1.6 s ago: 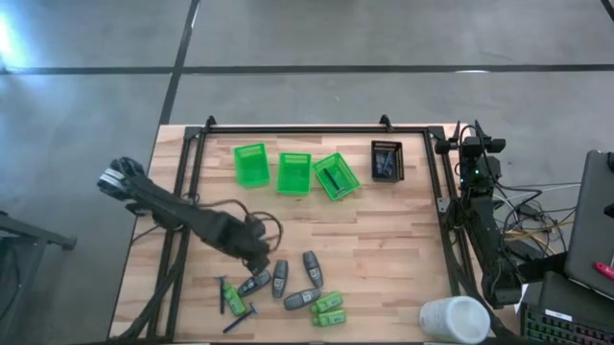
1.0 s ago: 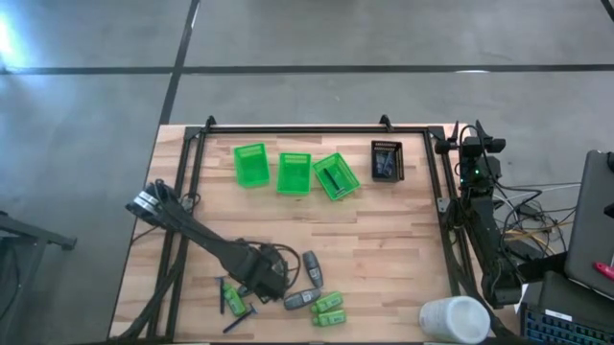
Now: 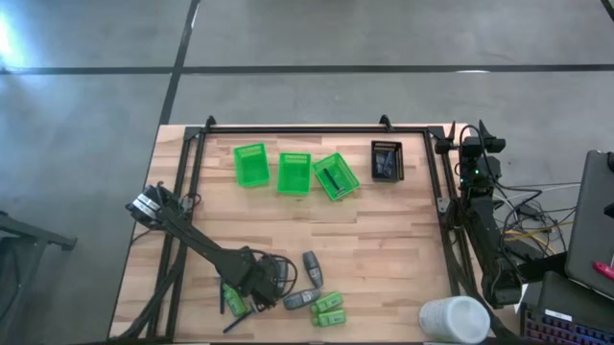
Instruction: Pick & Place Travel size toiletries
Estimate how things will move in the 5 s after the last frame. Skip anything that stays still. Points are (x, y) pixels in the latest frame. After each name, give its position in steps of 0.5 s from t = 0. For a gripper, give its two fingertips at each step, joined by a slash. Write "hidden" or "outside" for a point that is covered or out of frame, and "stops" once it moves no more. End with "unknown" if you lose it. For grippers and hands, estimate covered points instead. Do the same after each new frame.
grey roll-on bottle: hidden hidden hidden (254, 210) (251, 163) (256, 165) stops
robot's left gripper: (257, 273)/(266, 291) (261, 271)/(267, 283) (256, 256)/(262, 268) (259, 186)/(270, 192) (249, 141)/(260, 142) (253, 151)/(265, 152) (247, 150)/(258, 150) (246, 152)/(259, 153) (247, 146)/(262, 147) (261, 203)/(275, 208) (275, 256)/(292, 258)

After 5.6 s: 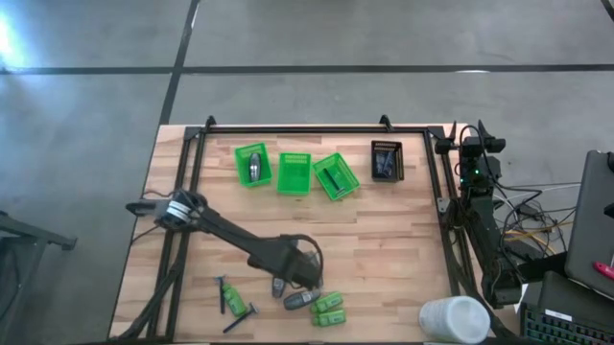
grey roll-on bottle: (280, 279) (280, 279) (280, 275) (255, 197) (241, 163) (243, 161) (246, 164) (248, 167) hidden (249, 168) (249, 168)
robot's left gripper: (275, 263)/(294, 269) (275, 270)/(294, 275) (279, 264)/(292, 268) (250, 183)/(264, 183) (231, 147)/(244, 148) (238, 152)/(250, 152) (242, 151)/(253, 150) (243, 153)/(257, 152) (273, 150)/(282, 161) (297, 210)/(287, 225) (316, 242)/(303, 254)

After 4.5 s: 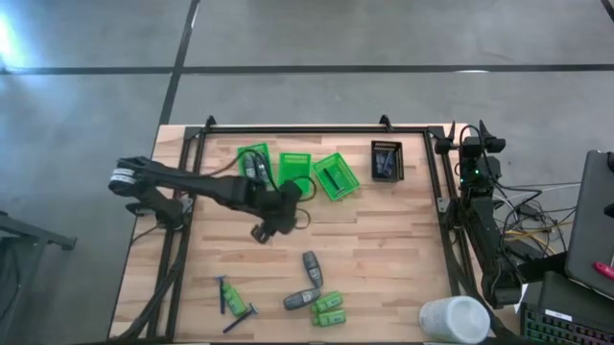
grey roll-on bottle: (313, 269) (313, 269) (313, 269) (313, 269) (313, 269) (312, 270) (313, 256) hidden hidden (248, 168) (253, 165)
robot's left gripper: (297, 210)/(287, 225) (316, 242)/(303, 254) (317, 255)/(303, 265) (322, 257)/(308, 267) (319, 259)/(305, 269) (317, 262)/(305, 270) (314, 244)/(306, 255) (292, 218)/(299, 229) (256, 179)/(267, 179) (245, 164)/(255, 161) (248, 164)/(260, 161)

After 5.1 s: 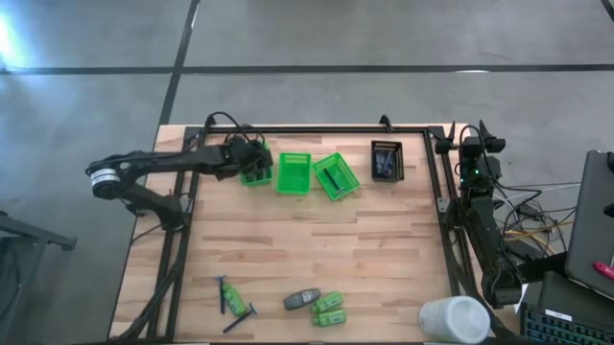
robot's left gripper: (248, 159)/(261, 156) (268, 166)/(281, 171) (277, 237)/(280, 254) (288, 258)/(292, 276) (290, 269)/(293, 288) (302, 283)/(303, 303) (301, 289)/(303, 309) (299, 288)/(302, 307) stops

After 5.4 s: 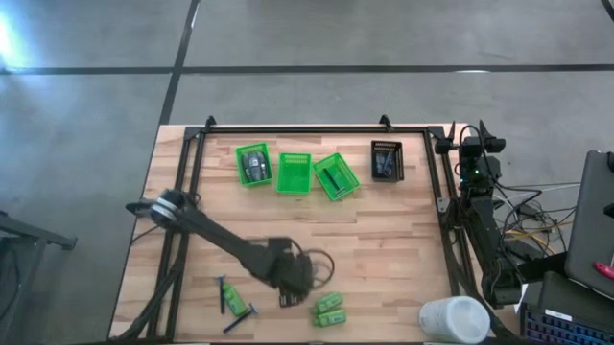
robot's left gripper: (294, 265)/(297, 279) (259, 192)/(272, 193) (241, 168)/(253, 165) (245, 167)/(257, 166) (245, 164)/(259, 164) (243, 159)/(257, 159) (241, 161)/(255, 161) (241, 162)/(255, 163) (240, 158)/(255, 160) (242, 170)/(254, 180) (217, 245)/(234, 251)

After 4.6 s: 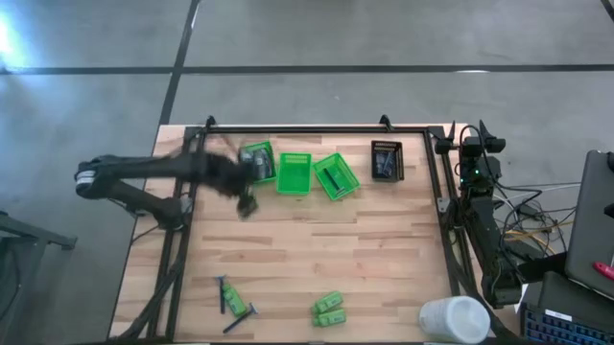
blue disposable razor: (222, 294) (222, 294) hidden hidden hidden hidden hidden hidden hidden hidden (243, 218)
robot's left gripper: (245, 185)/(254, 200) (210, 258)/(227, 262) (207, 292)/(225, 295) (212, 283)/(230, 285) (217, 288)/(234, 289) (212, 284)/(229, 286) (213, 284)/(222, 285) (216, 285)/(220, 286) (222, 278)/(225, 278) (224, 239)/(227, 239) (245, 199)/(247, 199)

